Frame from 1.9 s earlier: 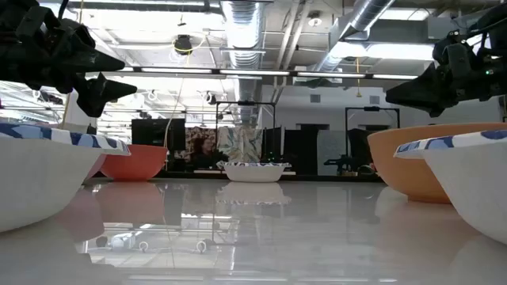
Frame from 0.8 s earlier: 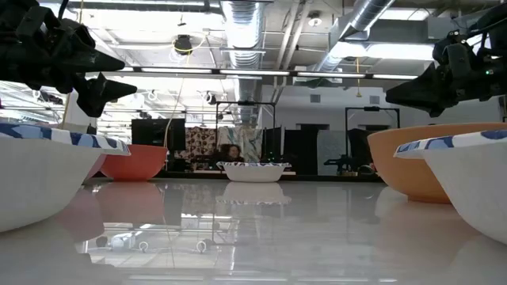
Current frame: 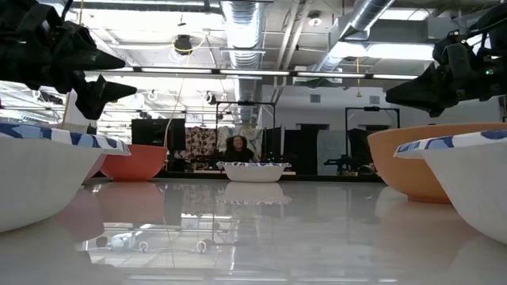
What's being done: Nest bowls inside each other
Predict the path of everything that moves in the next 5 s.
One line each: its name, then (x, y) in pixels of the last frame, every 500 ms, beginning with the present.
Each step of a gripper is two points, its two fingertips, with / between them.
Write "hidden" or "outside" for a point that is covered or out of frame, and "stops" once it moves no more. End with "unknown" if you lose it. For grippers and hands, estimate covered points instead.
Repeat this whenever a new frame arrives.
robot's left gripper: (132, 82)/(122, 57) (133, 85)/(127, 57) (134, 85)/(132, 54) (136, 75)/(136, 45) (140, 16)/outside outside outside outside outside (102, 12)/outside (111, 18)/outside
robot's right gripper: (385, 100)/(385, 105) (385, 100)/(385, 105) (385, 96)/(385, 104) (383, 86)/(384, 98) (390, 11)/(388, 24) outside outside (330, 10)/(321, 24) (328, 18)/(320, 32) (292, 49)/(291, 53) (280, 67)/(280, 66)

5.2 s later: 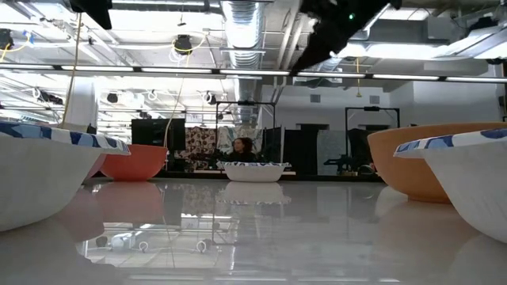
white paper bowl with blue rim: (253, 172) (253, 172) (253, 172) (255, 172) (261, 160) (203, 116) (128, 66) (79, 45) (67, 70) (56, 70) (43, 94)
robot's left gripper: (111, 18)/outside (119, 19)/outside (119, 20)/outside (121, 20)/outside (121, 20)/outside (127, 21)/(126, 3) (119, 5)/outside outside stops
robot's right gripper: (290, 69)/(291, 69) (284, 130)/(284, 123) (263, 158)/(260, 147) (273, 176)/(271, 165) (271, 163)/(271, 162) (239, 109)/(239, 109) (184, 64)/(184, 64) (91, 47)/(91, 46) (139, 97)/(139, 96) (125, 87)/(121, 83) (99, 74)/(81, 49)

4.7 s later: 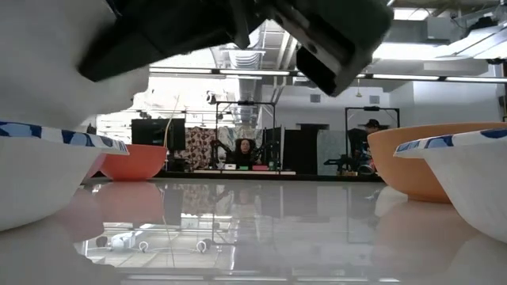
white paper bowl with blue rim: (49, 67) (38, 112) (32, 143) (32, 149) stops
white paper bowl with blue rim: (478, 180) (478, 180) (478, 180) (478, 180) (478, 180) (481, 180) (459, 160) (420, 131) hidden (64, 24) (42, 76)
robot's right gripper: (104, 71)/(92, 58) (101, 80)/(78, 43) outside outside (444, 109)/(371, 125) (453, 165)/(391, 170) (429, 152)/(425, 152) (296, 50)/(296, 51) outside (128, 26)/(129, 27) (104, 90)/(105, 91)

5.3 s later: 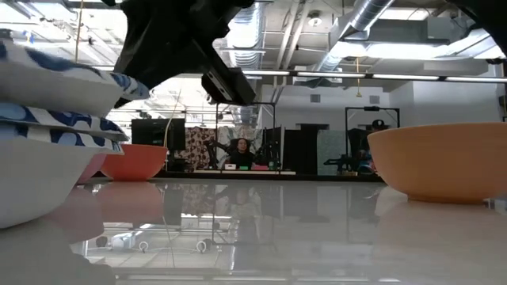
white paper bowl with blue rim: (34, 151) (36, 150) (36, 150) (36, 150) (36, 150) (36, 150) (36, 150) (36, 150) (52, 150) stops
white paper bowl with blue rim: (34, 173) (36, 173) (36, 173) (36, 173) (36, 173) (36, 173) (36, 173) (36, 173) (52, 176) stops
white paper bowl with blue rim: (46, 93) (38, 123) (38, 123) (38, 123) (38, 123) (38, 123) (38, 123) (38, 123) (53, 120) stops
green bowl: hidden hidden hidden hidden hidden hidden hidden hidden hidden (32, 48) (100, 43)
robot's left gripper: outside outside outside outside outside outside outside outside outside (6, 31)/(6, 31) (93, 39)/(93, 39)
robot's right gripper: (113, 92)/(118, 96) (79, 55)/(122, 100) outside/(136, 52) outside/(135, 34) outside/(133, 33) outside/(130, 28) outside/(129, 26) outside/(130, 28) outside/(124, 29) outside/(110, 13) outside

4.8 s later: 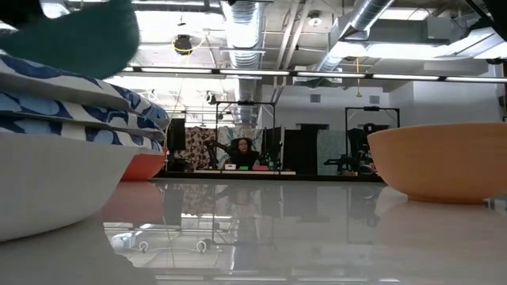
green bowl: (75, 43) (137, 43) (167, 40) (174, 38) (179, 49) (146, 28) (91, 10) (76, 26) (63, 38) (58, 40) (54, 41)
robot's left gripper: (61, 36)/(61, 36) (121, 39)/(121, 39) (136, 36)/(136, 36) (140, 31)/(140, 31) (133, 26)/(141, 23) outside outside outside outside outside outside
robot's right gripper: outside outside/(221, 2) outside (206, 22)/(222, 26) (221, 50)/(221, 50) (196, 42)/(196, 42) (138, 30)/(138, 30) (103, 39)/(103, 39) (109, 75)/(109, 75) (115, 75)/(115, 75) (86, 82)/(86, 82)

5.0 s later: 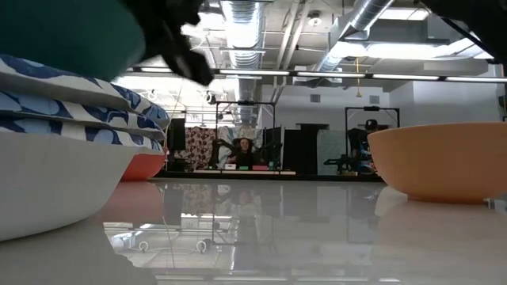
white paper bowl with blue rim: (54, 150) (54, 150) (64, 150) (70, 150) stops
white paper bowl with blue rim: (54, 177) (54, 177) (64, 178) (70, 179) stops
white paper bowl with blue rim: (55, 120) (55, 120) (65, 119) (71, 118) stops
green bowl: (54, 41) (49, 52) (62, 61) stops
robot's left gripper: outside outside outside outside outside outside (57, 38)/(59, 19) (63, 67)/(57, 57) (43, 111)/(32, 107) (10, 144)/(3, 145) (53, 116)/(53, 116)
robot's right gripper: (86, 82)/(86, 82) (88, 91)/(88, 92) (102, 111)/(103, 111) (102, 105)/(113, 116) (82, 59)/(106, 86) (153, 27)/(164, 42) (222, 37)/(225, 43) (230, 48)/(232, 53) (244, 56)/(244, 60) stops

